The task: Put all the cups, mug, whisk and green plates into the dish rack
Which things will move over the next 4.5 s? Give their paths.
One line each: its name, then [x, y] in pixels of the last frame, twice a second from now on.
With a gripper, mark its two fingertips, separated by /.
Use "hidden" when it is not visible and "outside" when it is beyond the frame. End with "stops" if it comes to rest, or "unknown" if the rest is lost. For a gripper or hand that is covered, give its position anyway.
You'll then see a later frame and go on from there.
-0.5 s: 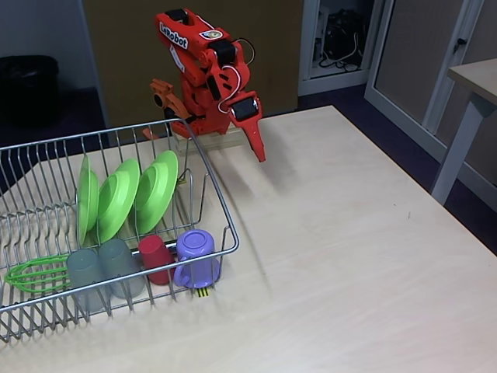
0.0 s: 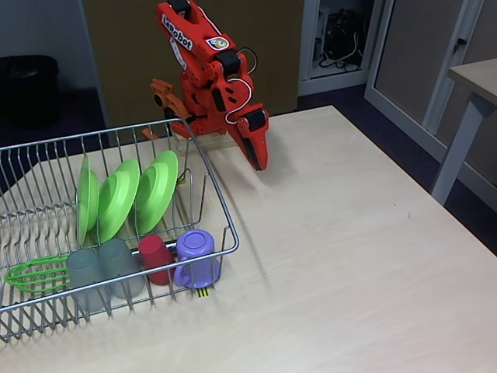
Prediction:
gripper: [259, 170]/[259, 170] [254, 163]/[254, 163] [256, 159]/[256, 159] [266, 150]/[266, 150] stops

